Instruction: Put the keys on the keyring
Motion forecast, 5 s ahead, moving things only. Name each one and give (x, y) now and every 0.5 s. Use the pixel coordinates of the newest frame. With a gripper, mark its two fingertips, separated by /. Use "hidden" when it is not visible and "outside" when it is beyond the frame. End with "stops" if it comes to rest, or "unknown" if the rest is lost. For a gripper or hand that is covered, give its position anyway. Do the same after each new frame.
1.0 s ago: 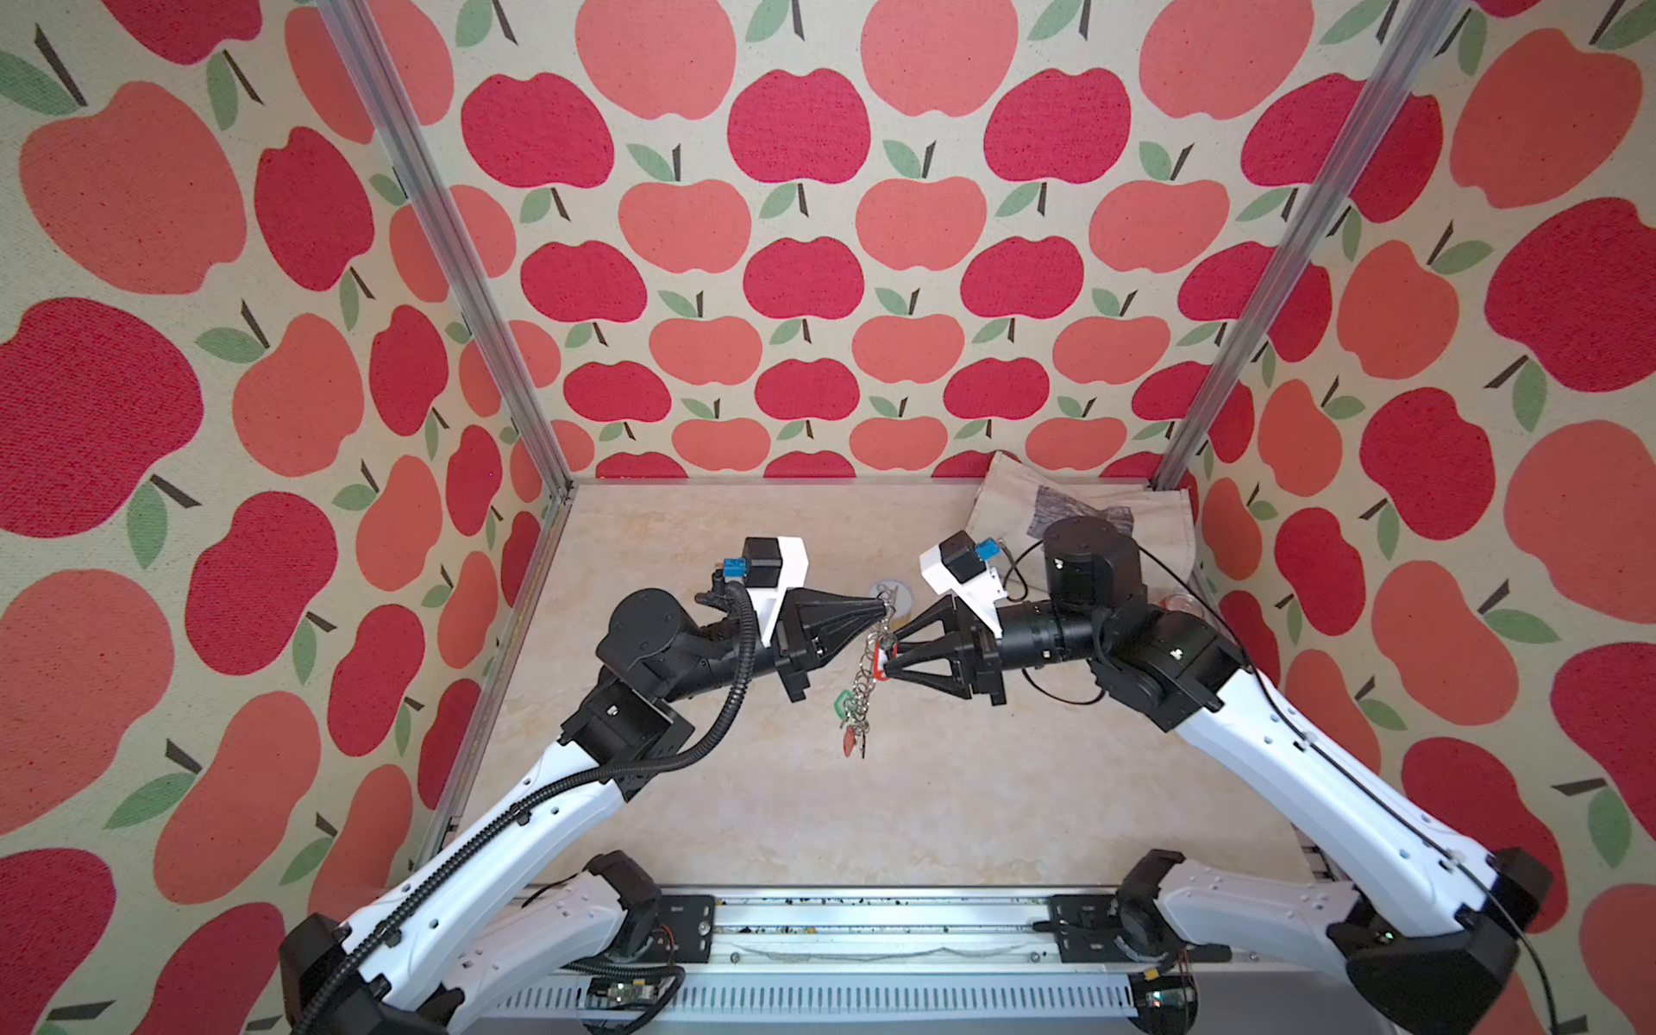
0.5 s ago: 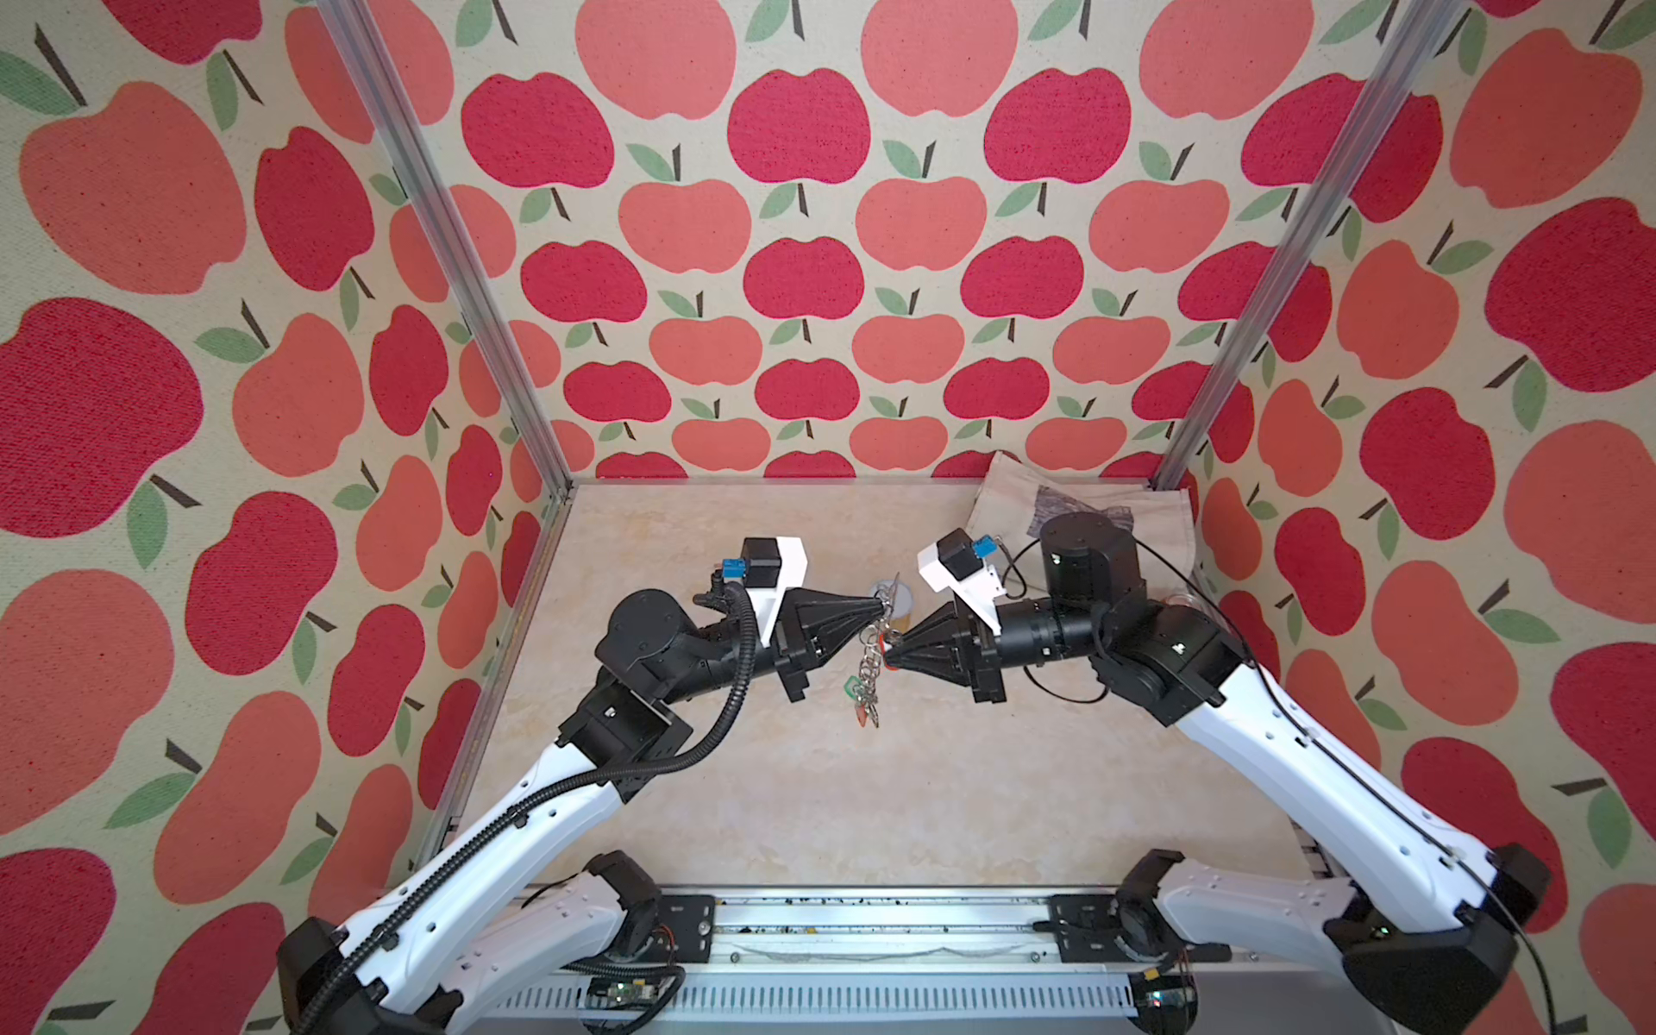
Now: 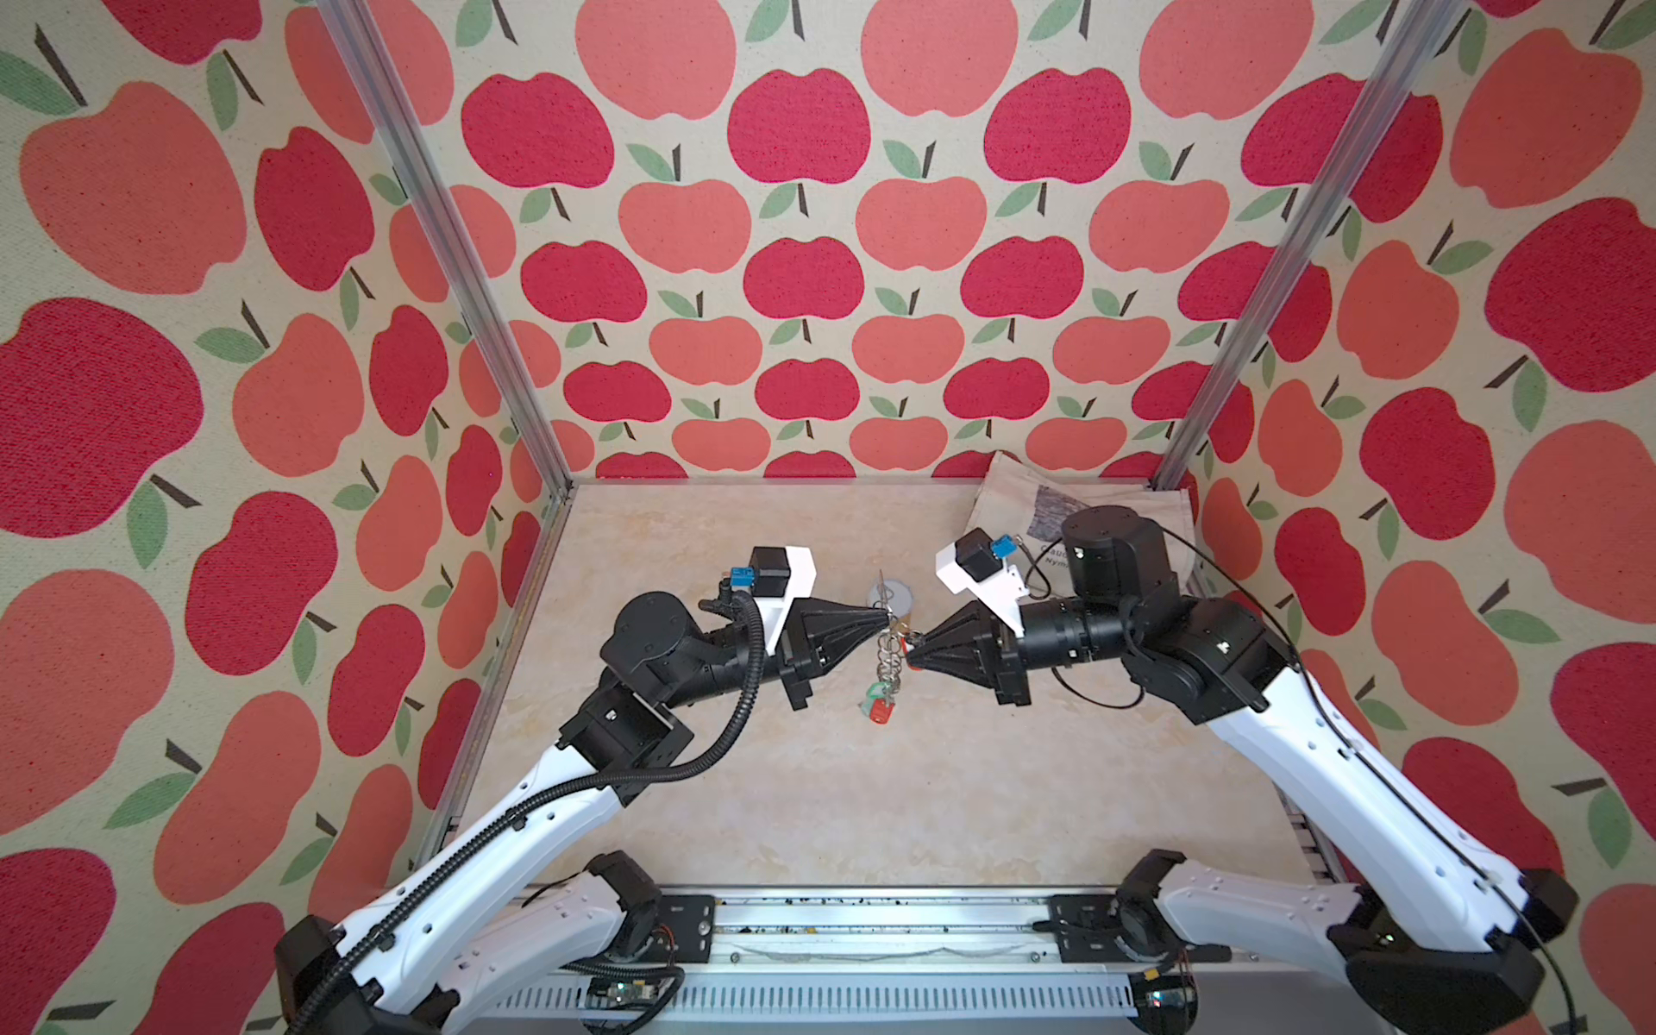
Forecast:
metal keyring holder with tagged keys: (887, 644) (882, 657) (878, 672) (871, 679) (862, 682) (852, 685) (817, 681) (829, 705) (847, 723) stops
key with red tag: (908, 642) (908, 653) (914, 646) (907, 638) (887, 635) (867, 632) (844, 656) (879, 717) (906, 756) stops
robot's left gripper: (884, 614)/(884, 615) (887, 618)/(887, 619) (888, 623)/(888, 624) (887, 620)/(887, 621) (860, 591)/(881, 633) (793, 595)/(844, 644) (721, 622)/(783, 651) (715, 627)/(777, 655) (708, 629)/(774, 653) (675, 615)/(748, 624) (651, 604)/(720, 608)
robot's right gripper: (910, 657)/(910, 653) (915, 651)/(915, 650) (932, 639)/(932, 638) (932, 631)/(933, 630) (932, 633)/(932, 632) (901, 628)/(901, 627) (834, 634)/(834, 634) (894, 721)/(895, 721) (921, 752)/(936, 749) (965, 657)/(1016, 645) (1043, 640)/(1106, 631)

